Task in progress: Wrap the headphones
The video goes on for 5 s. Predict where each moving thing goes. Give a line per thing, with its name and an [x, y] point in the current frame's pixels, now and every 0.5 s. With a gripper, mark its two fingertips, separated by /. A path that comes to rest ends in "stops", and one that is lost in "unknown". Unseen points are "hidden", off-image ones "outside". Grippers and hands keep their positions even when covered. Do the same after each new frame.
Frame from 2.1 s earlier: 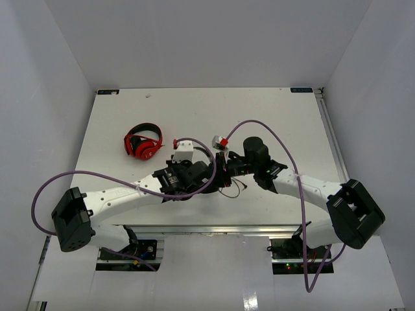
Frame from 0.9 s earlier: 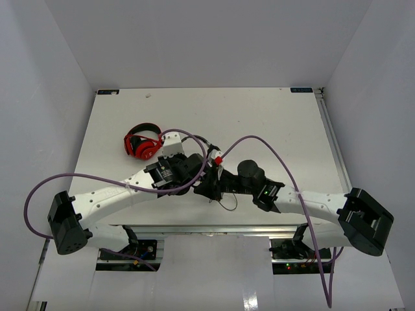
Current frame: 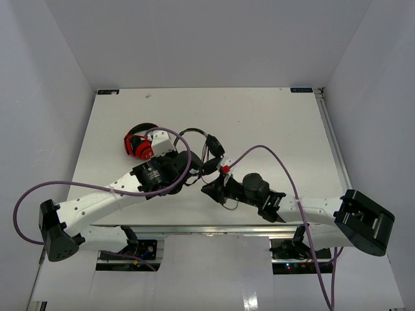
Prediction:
black wired headphones: [198, 152] [198, 154] [197, 150] [196, 151] [200, 161] [209, 171] [208, 173] [207, 176] [206, 176] stops
robot's left gripper: [175, 160]/[175, 160] [174, 161]/[174, 160] [173, 159]/[174, 159] [174, 160]/[175, 160] [179, 166]/[179, 166] [187, 168]/[187, 168] [181, 165]/[181, 166] [178, 167]/[178, 168] stops
robot's right gripper: [201, 189]/[202, 187] [199, 188]/[200, 185] [201, 190]/[203, 188] [207, 192]/[209, 189] [215, 176]/[215, 176] [219, 142]/[219, 142] [226, 153]/[226, 153] [225, 164]/[225, 164] [219, 166]/[219, 165] [209, 174]/[209, 174] [199, 186]/[199, 186]

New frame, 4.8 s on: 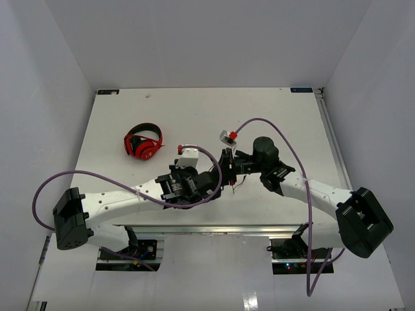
black wired headphones: [204, 176] [202, 174] [201, 172] [199, 170] [198, 169] [197, 164] [197, 157] [199, 154] stops
robot's left gripper: [177, 171]/[177, 171] [175, 171]/[175, 171] [173, 172]/[173, 172] [174, 170]/[175, 170] [172, 170]/[173, 170] [171, 167]/[171, 167] [171, 163]/[172, 163] [174, 161]/[174, 161] stops
robot's right gripper: [203, 181]/[203, 180] [193, 191]/[194, 191] [190, 192]/[190, 191] [193, 191]/[193, 190] [192, 193]/[193, 192] [192, 194]/[192, 193] [197, 194]/[197, 194] [203, 195]/[203, 194] [202, 195]/[203, 194] [201, 195]/[202, 194] [205, 201]/[207, 198]

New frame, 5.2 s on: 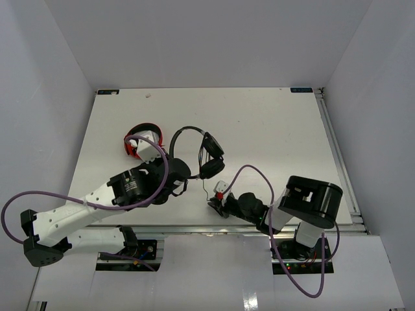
black wired headphones: [197, 153] [198, 157] [206, 170] [214, 183] [213, 178] [211, 175] [209, 176] [205, 176] [202, 172] stops
robot's left gripper: [174, 161]/[175, 160] [175, 163]/[175, 163] [179, 170]/[180, 170] [191, 175]/[191, 175] [184, 171]/[184, 171] [182, 170]/[182, 170] [180, 172]/[180, 172] [178, 173]/[178, 173] [177, 174]/[177, 174] [181, 175]/[181, 175] [181, 175]/[181, 174]
robot's right gripper: [207, 202]/[209, 199] [208, 195]/[208, 195] [218, 177]/[218, 177] [225, 151]/[225, 151] [229, 161]/[229, 161] [224, 171]/[224, 171] [209, 180]/[209, 180] [204, 179]/[205, 178] [202, 178]/[202, 178] [202, 174]/[205, 173] [204, 172]/[208, 169]

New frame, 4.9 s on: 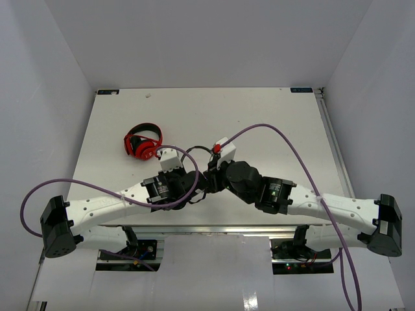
robot's right gripper: [203, 172]/[208, 170] [204, 172]/[209, 169] [205, 173]/[211, 170] [208, 175]/[212, 172] [207, 174]/[209, 173] [205, 177]/[205, 177] [203, 179]/[203, 179] [207, 178]/[207, 178] [207, 178]/[207, 177] [205, 179]/[208, 177] [205, 180]/[212, 176]

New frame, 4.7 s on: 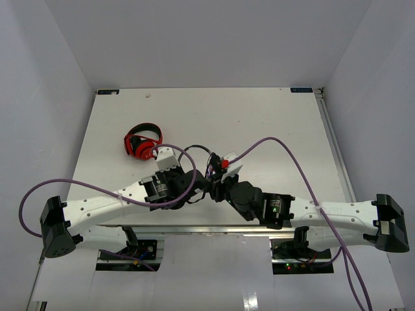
black wired headphones: [201, 169] [208, 168] [223, 168] [246, 163] [262, 159] [260, 157] stops
robot's left gripper: [178, 174]/[178, 174] [179, 173]/[180, 173] [189, 171]/[189, 171] [224, 157]/[224, 157] [243, 152]/[244, 152] [238, 151]/[238, 151] [239, 151]/[239, 151] [236, 150]/[242, 151] [226, 148]/[246, 152] [195, 128]/[219, 130] [176, 155]/[197, 160]
robot's right gripper: [204, 179]/[210, 176] [208, 179]/[215, 174] [228, 169]/[236, 166] [263, 164]/[271, 163] [274, 165]/[282, 166] [273, 166]/[281, 166] [273, 166]/[281, 166] [273, 166]/[281, 166] [270, 166]/[278, 166] [242, 157]/[267, 152] [228, 167]/[251, 158]

